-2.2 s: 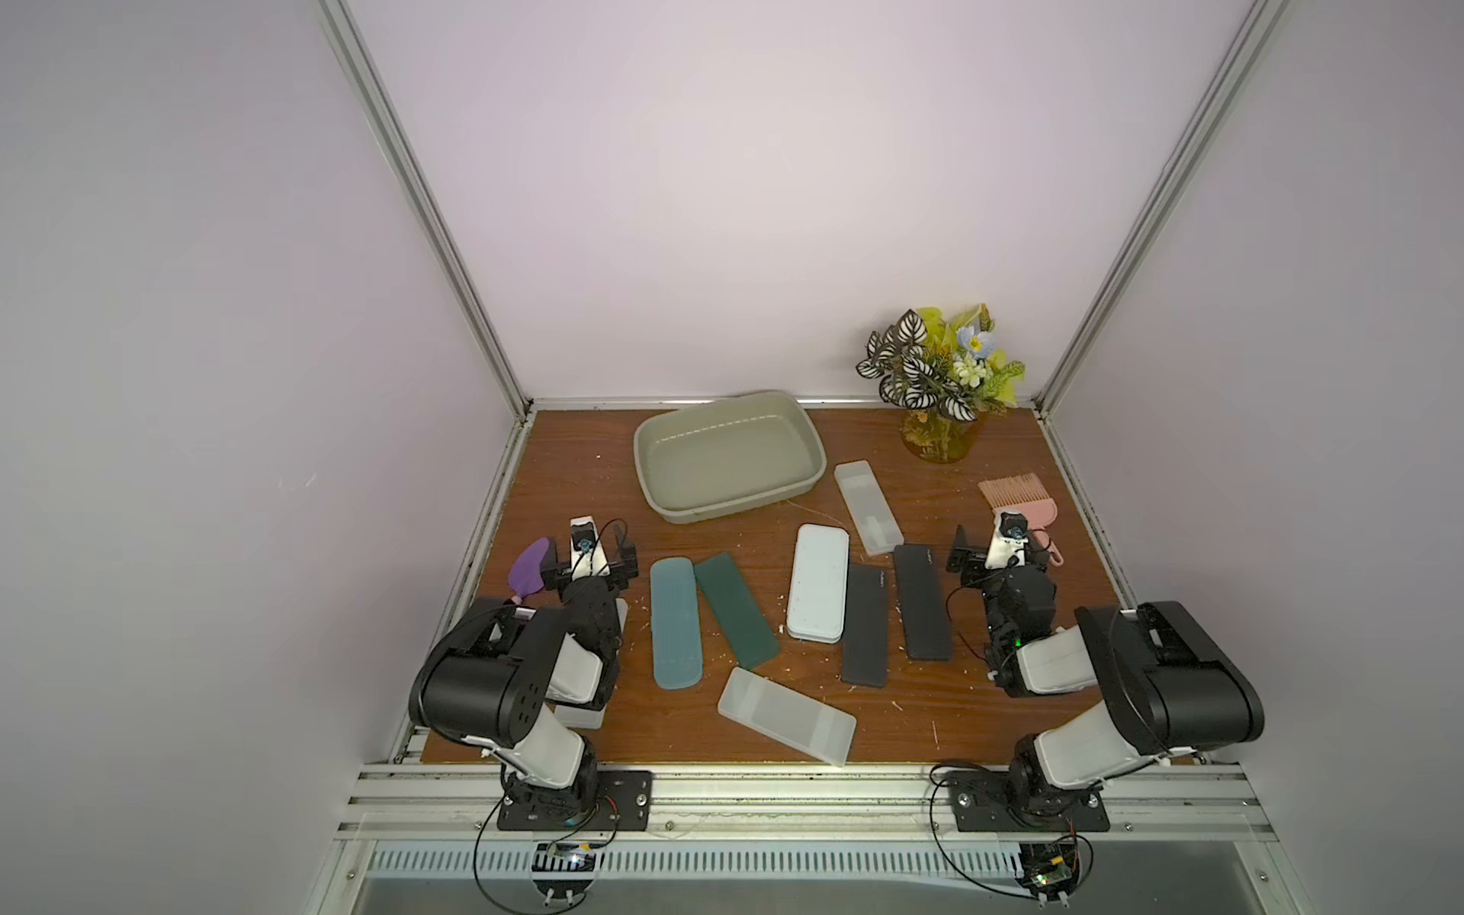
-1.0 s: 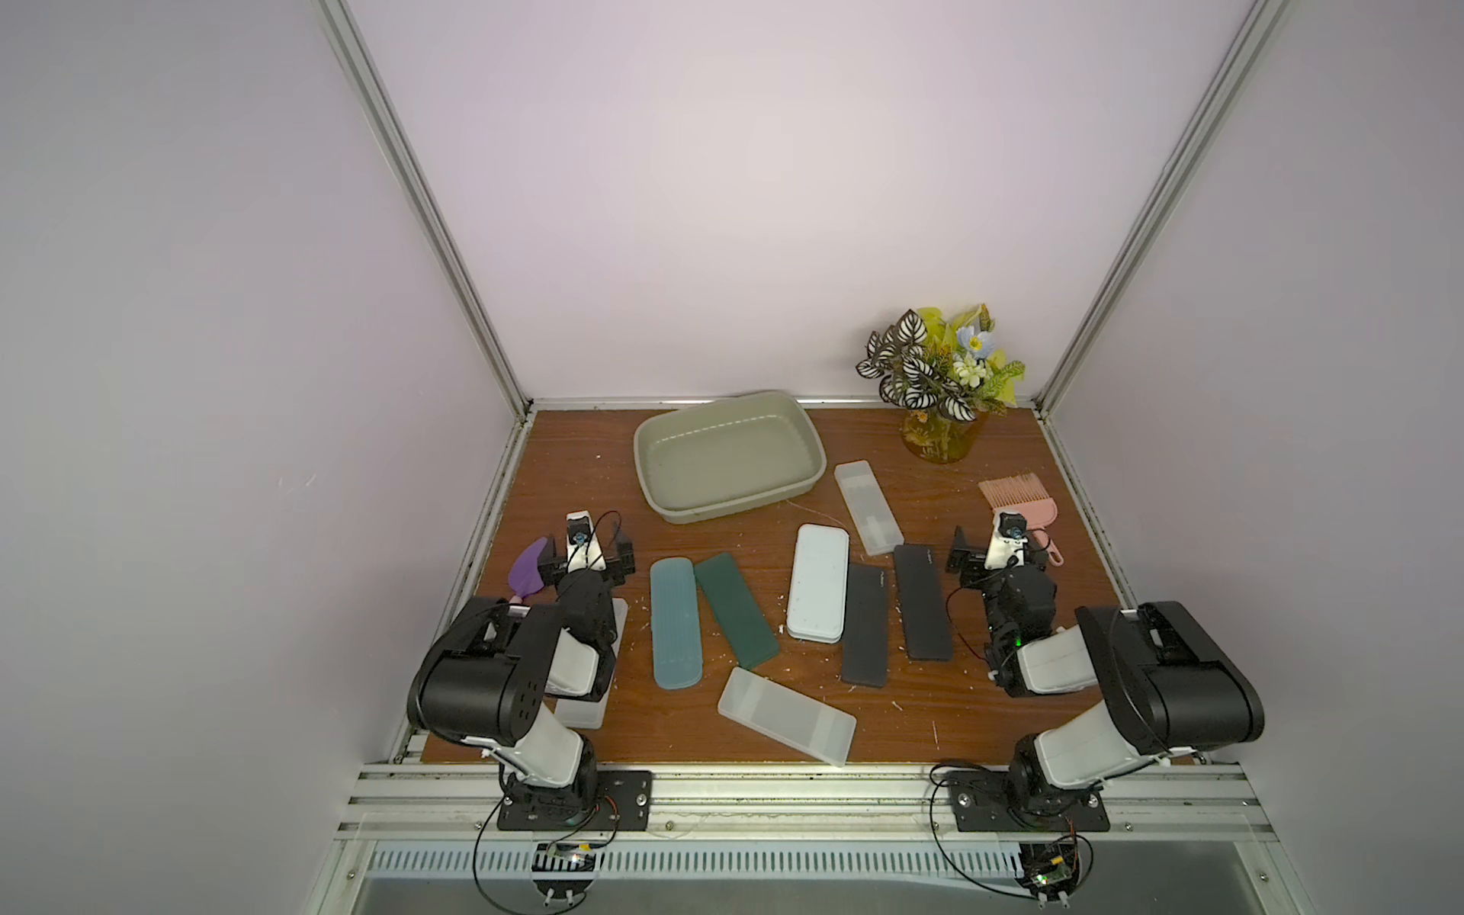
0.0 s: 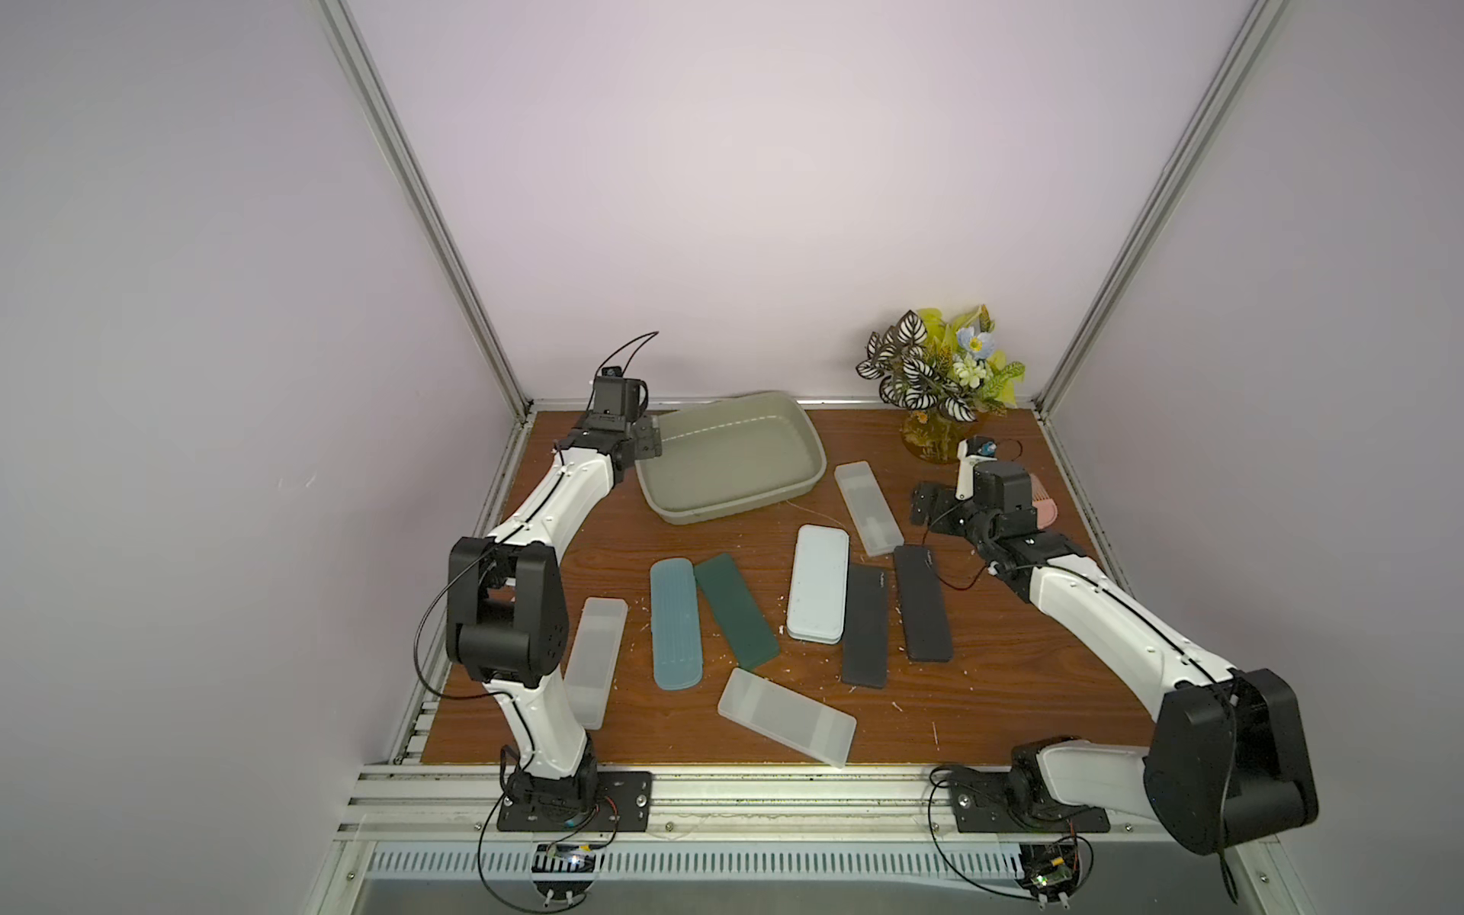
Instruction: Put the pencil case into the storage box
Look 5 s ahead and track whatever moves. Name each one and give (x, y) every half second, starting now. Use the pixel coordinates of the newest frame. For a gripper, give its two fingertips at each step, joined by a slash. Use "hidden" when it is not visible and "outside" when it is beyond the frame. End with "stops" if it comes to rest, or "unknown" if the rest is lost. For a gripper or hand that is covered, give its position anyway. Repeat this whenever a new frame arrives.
grey-green storage box: (730, 455) (730, 455) (730, 455) (741, 466) (752, 481) stops
robot's left gripper: (601, 437)/(643, 430) (622, 465)/(657, 455) (641, 481)/(656, 477) (647, 481)/(656, 479) (665, 486)/(672, 486) (623, 464)/(660, 461) (583, 586)/(634, 572) (576, 624)/(634, 606) (571, 639)/(628, 621) (580, 649)/(632, 633) (597, 637)/(635, 625)
robot's right gripper: (915, 489)/(968, 498) (903, 508)/(955, 515) (903, 510)/(953, 518) (904, 511)/(952, 519) (903, 513)/(951, 520) (903, 515)/(952, 523) (891, 523)/(943, 532) (878, 550)/(927, 560) stops

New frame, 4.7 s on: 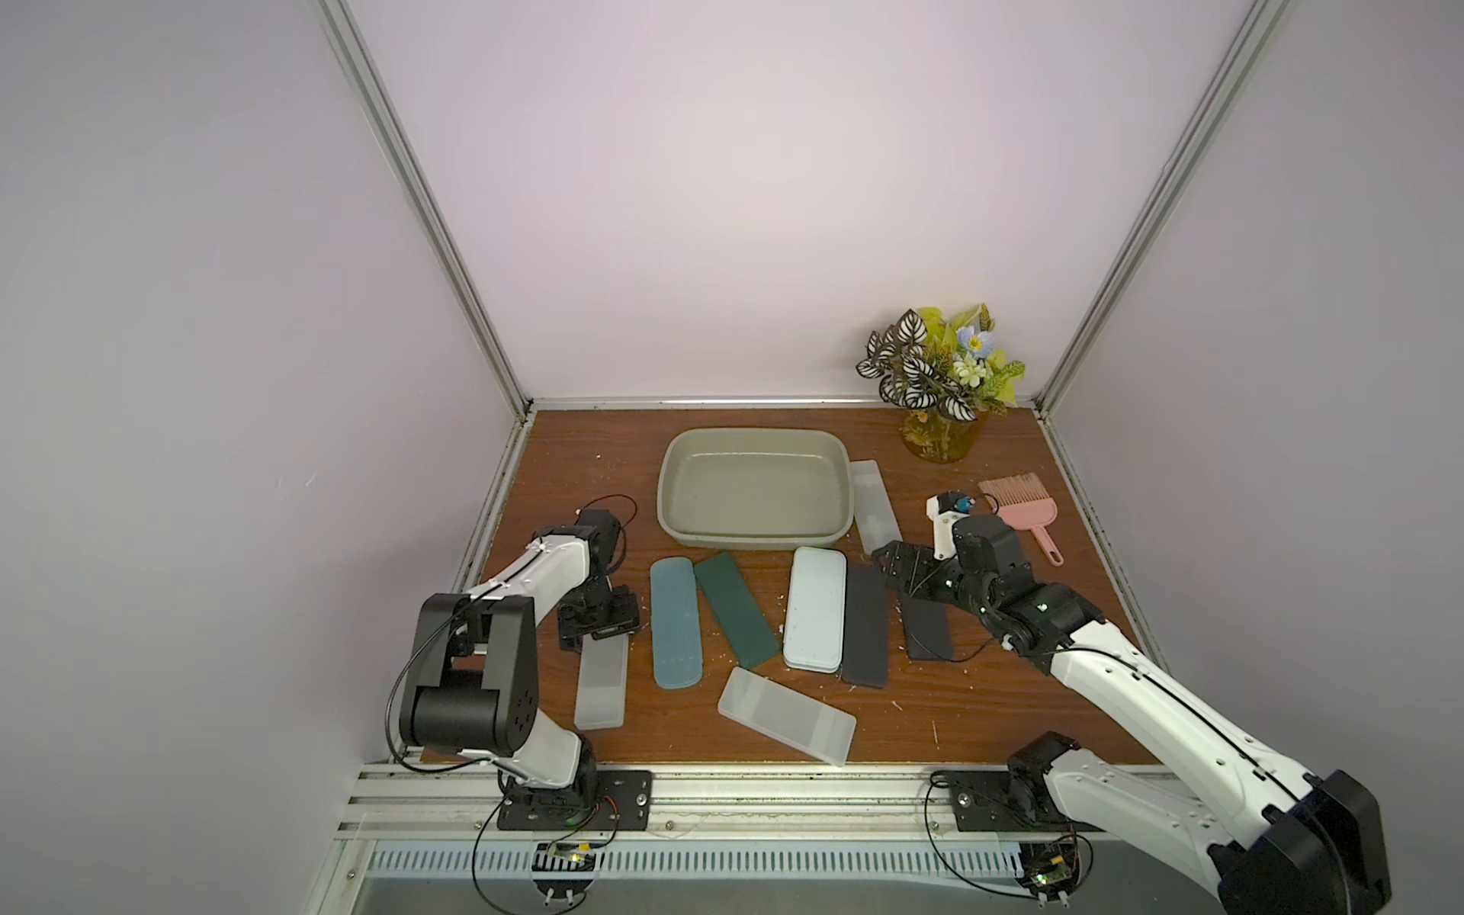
translucent pencil case: (604, 663) (616, 645) (617, 643) (619, 641) (619, 587) (635, 522) (687, 483) (708, 485) (702, 493) stops
robot's left gripper: (588, 649)/(630, 636) (595, 630)/(639, 614) (594, 638)/(640, 623) (606, 629)/(641, 620) (604, 587)/(640, 579) (609, 515)/(645, 507) (681, 459)/(714, 455) (698, 473)/(728, 470) (691, 482)/(722, 482) (681, 489)/(721, 490) (673, 431)/(720, 429)

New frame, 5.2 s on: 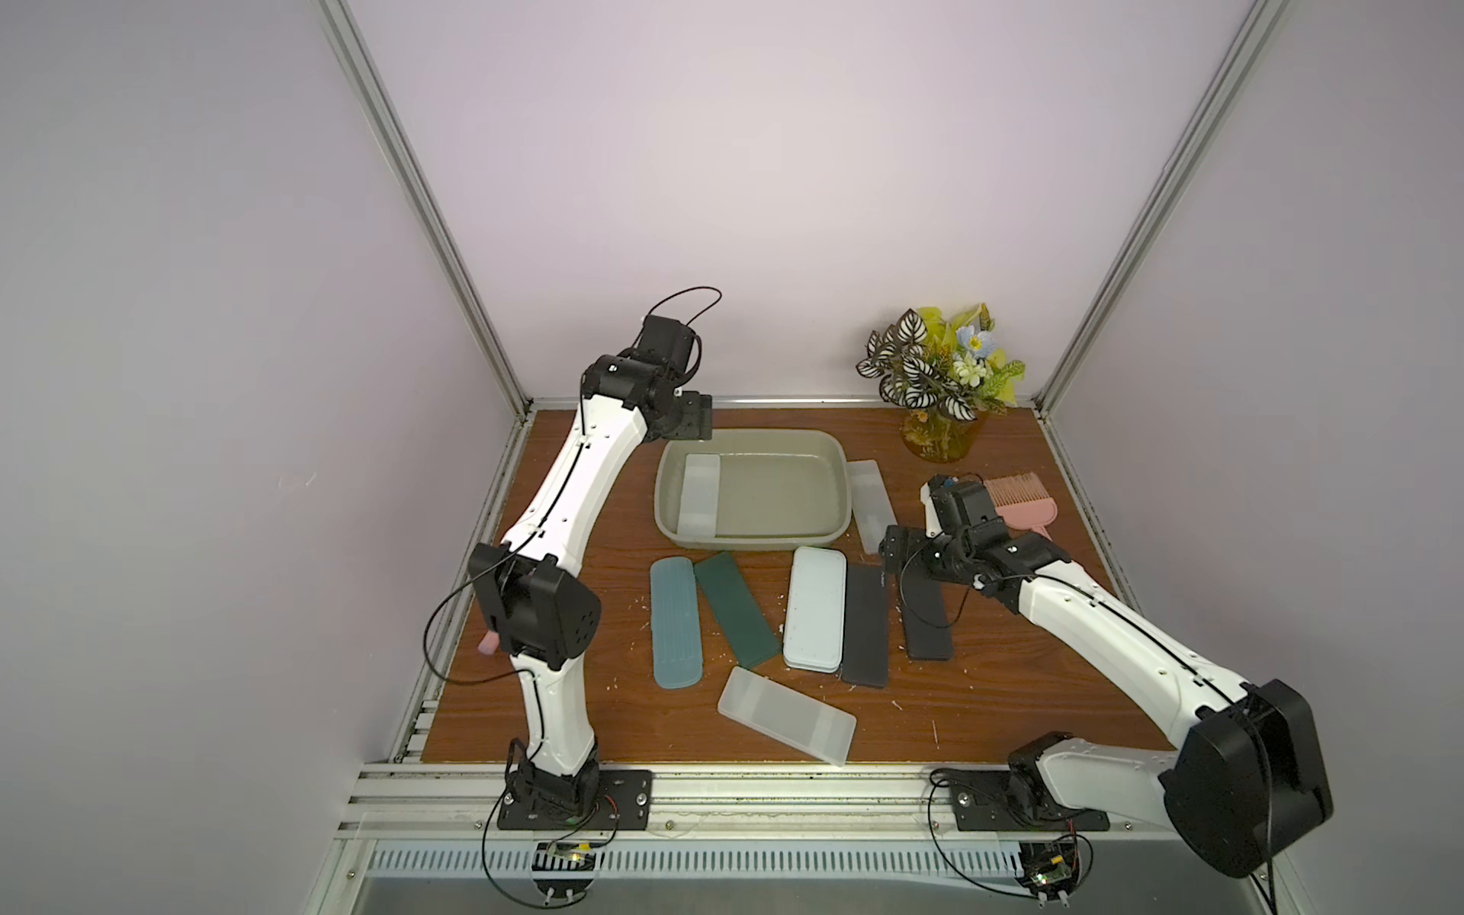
black pencil case: (922, 602) (922, 602) (922, 602) (924, 602) (931, 606) (894, 490) (821, 466) (801, 474) (802, 491) stops
robot's left gripper: (648, 427)/(700, 425) (607, 509)/(666, 502) (608, 540)/(665, 530) (612, 538)/(668, 529) (613, 542)/(669, 532) (613, 541)/(669, 531) (611, 549)/(667, 538) stops
robot's right gripper: (882, 547)/(934, 555) (898, 590)/(953, 597) (900, 610)/(955, 615) (903, 621)/(951, 625) (911, 624)/(952, 627) (872, 513)/(913, 515) (798, 472)/(834, 474) (784, 494)/(819, 495) (787, 505)/(822, 507) (791, 512)/(827, 514) (779, 458)/(827, 459)

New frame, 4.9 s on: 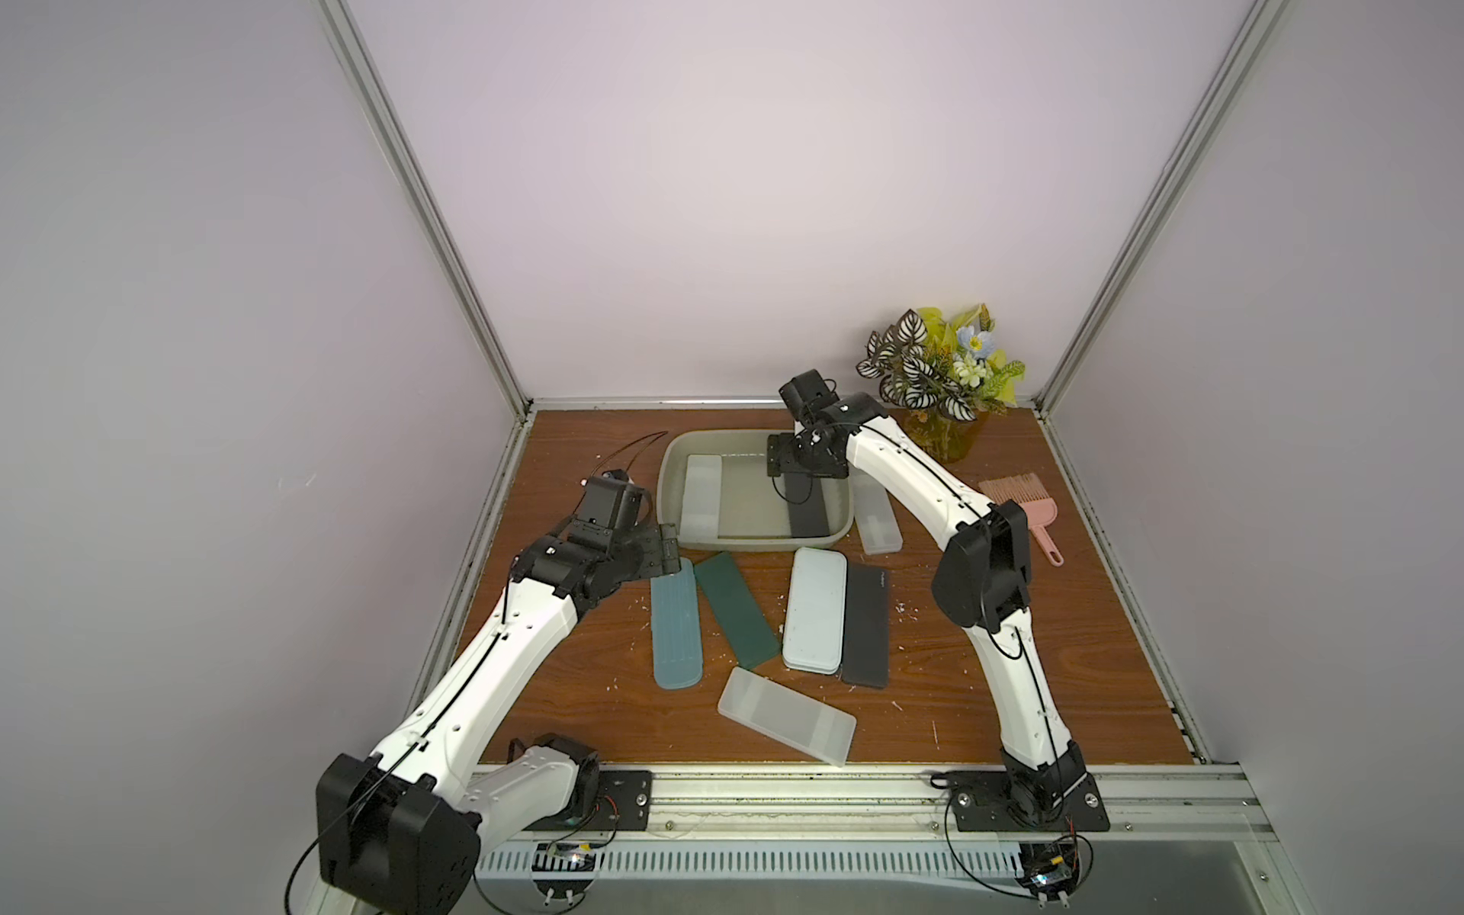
translucent pencil case: (874, 506) (874, 506) (874, 506) (874, 506) (874, 506) (876, 509) (887, 525) (899, 542) (903, 544) (859, 482) (800, 428)
robot's right gripper: (774, 466)/(820, 467) (860, 490)/(914, 490) (872, 533)/(925, 528) (862, 537)/(911, 527) (861, 544)/(907, 531) (866, 538)/(901, 530) (883, 573)/(926, 568) (874, 564)/(923, 560) (886, 561)/(923, 560) (885, 472)/(925, 474) (778, 450)/(814, 449)

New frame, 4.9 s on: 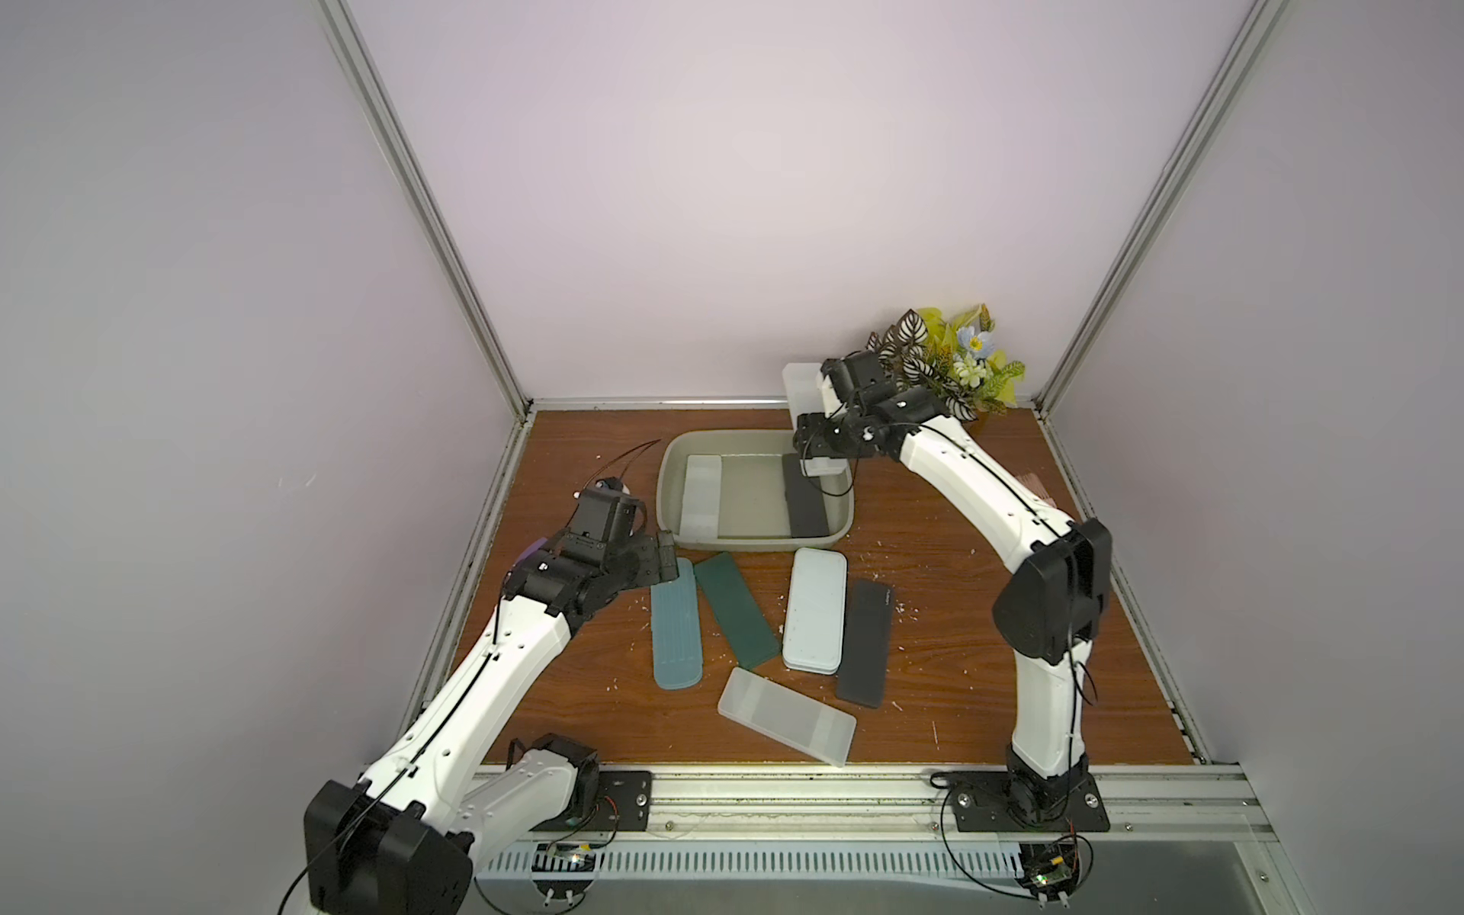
translucent pencil case: (814, 419) (762, 458) (762, 477) (762, 492) (766, 492) stops
robot's left gripper: (615, 561)/(671, 549) (610, 562)/(667, 549) (609, 564)/(666, 550) (608, 566)/(665, 552) (609, 567)/(666, 553) (610, 567)/(665, 554) (611, 568)/(666, 554) (611, 568)/(666, 555) (611, 570)/(666, 557) (614, 579)/(668, 565) (630, 631)/(680, 613)
robot's right gripper: (798, 440)/(834, 440) (744, 480)/(778, 478) (745, 504)/(778, 503) (741, 508)/(784, 508) (729, 484)/(769, 480) (729, 479)/(736, 479) (730, 505)/(738, 505) (728, 492)/(747, 493) (729, 482)/(754, 486) (719, 457)/(752, 458) (793, 472)/(833, 472)

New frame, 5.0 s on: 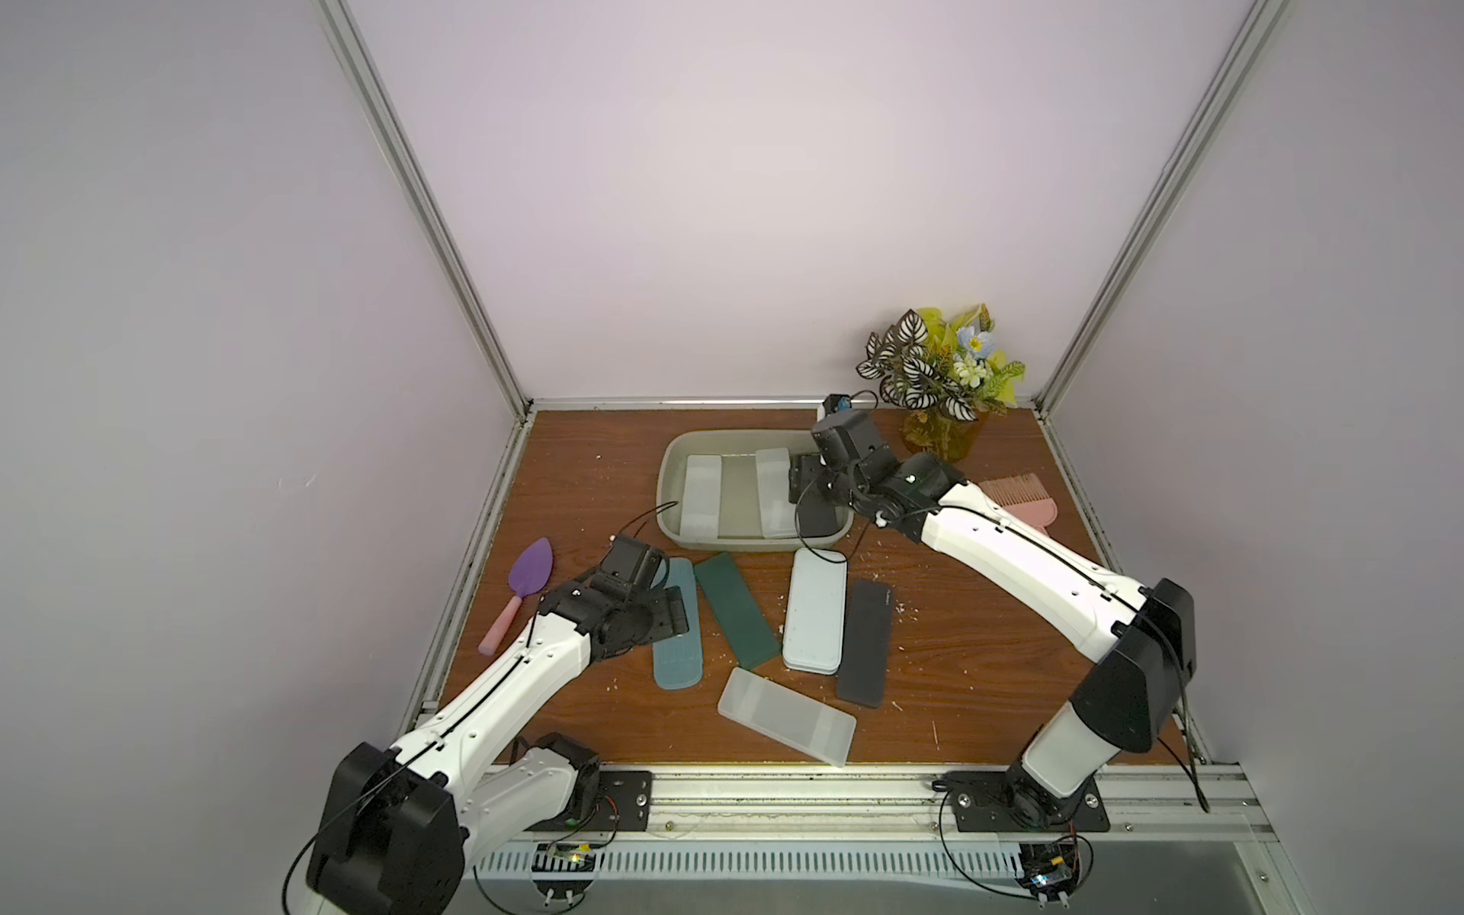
light blue pencil case: (675, 622) (675, 622) (675, 622) (673, 622) (669, 599) (704, 534) (738, 487) stops
robot's left gripper: (630, 631)/(680, 613) (639, 645)/(694, 627) (649, 646)/(703, 629) (655, 647)/(700, 635) (652, 640)/(692, 631) (669, 540)/(712, 533) (723, 473)/(762, 472) (724, 493)/(760, 493) stops
robot's right gripper: (793, 472)/(833, 472) (834, 505)/(877, 507) (847, 505)/(890, 508) (848, 507)/(890, 510) (848, 505)/(890, 508) (855, 500)/(897, 504) (877, 501)/(919, 507) (881, 509)/(922, 515) stops

